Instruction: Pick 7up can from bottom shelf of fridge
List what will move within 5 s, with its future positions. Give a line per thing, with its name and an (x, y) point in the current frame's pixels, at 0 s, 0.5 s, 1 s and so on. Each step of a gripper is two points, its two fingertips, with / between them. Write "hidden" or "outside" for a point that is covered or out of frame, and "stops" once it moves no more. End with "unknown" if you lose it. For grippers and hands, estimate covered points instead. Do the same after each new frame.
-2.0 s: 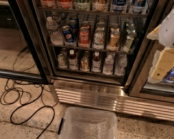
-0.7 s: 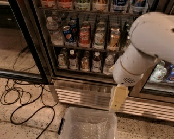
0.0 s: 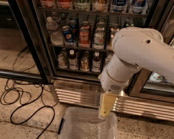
robot gripper: (102, 118)/(98, 78) (84, 125)/(87, 88) (72, 124)/(78, 91) (70, 125)/(77, 93) (66, 128)/(73, 98) (60, 122)/(71, 97) (55, 116)/(70, 94) (54, 115)/(69, 94) (52, 111)/(68, 93) (52, 104)/(68, 90) (51, 102)/(69, 87)

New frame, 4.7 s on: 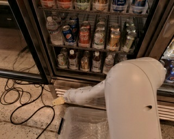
robot gripper: (52, 103)/(67, 89) (51, 101)/(70, 87) (50, 97)/(70, 82) (49, 92)/(68, 78) (48, 89)/(68, 75) (47, 86)/(67, 73) (46, 80)/(65, 69) (47, 75)/(64, 67) (49, 72)/(64, 65) (51, 70)/(65, 64) (53, 68)/(66, 63)

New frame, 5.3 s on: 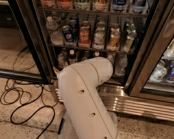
robot gripper: (54, 67)/(67, 62) (54, 65)/(67, 60) (55, 63)/(67, 59) (56, 62)/(68, 58) (57, 61)/(68, 57) (57, 61)/(68, 58) (57, 61)/(67, 58) (57, 61)/(67, 58) (56, 61)/(67, 58) (55, 63)/(66, 59) (55, 64)/(67, 61)

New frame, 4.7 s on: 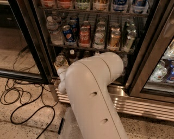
7up can: (61, 62) (62, 64) (64, 65) (67, 67) (73, 71) (73, 72) (80, 74) (89, 78) (96, 82) (99, 86) (101, 91)
robot gripper: (55, 63)/(66, 60) (56, 65)/(68, 62) (57, 66)/(69, 63) (60, 68)/(73, 65) (66, 71)/(79, 71) (66, 72)/(79, 71) (73, 73)/(86, 74) (83, 76)/(96, 79) (90, 80)/(103, 84) (92, 84)/(105, 88) (95, 89)/(107, 93)

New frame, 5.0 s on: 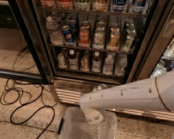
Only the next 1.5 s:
7up can: (101, 91) (94, 101) (87, 110) (82, 117)
robot gripper: (95, 89)/(107, 93) (88, 97)/(99, 102) (82, 106)/(92, 112) (77, 112)/(86, 118)

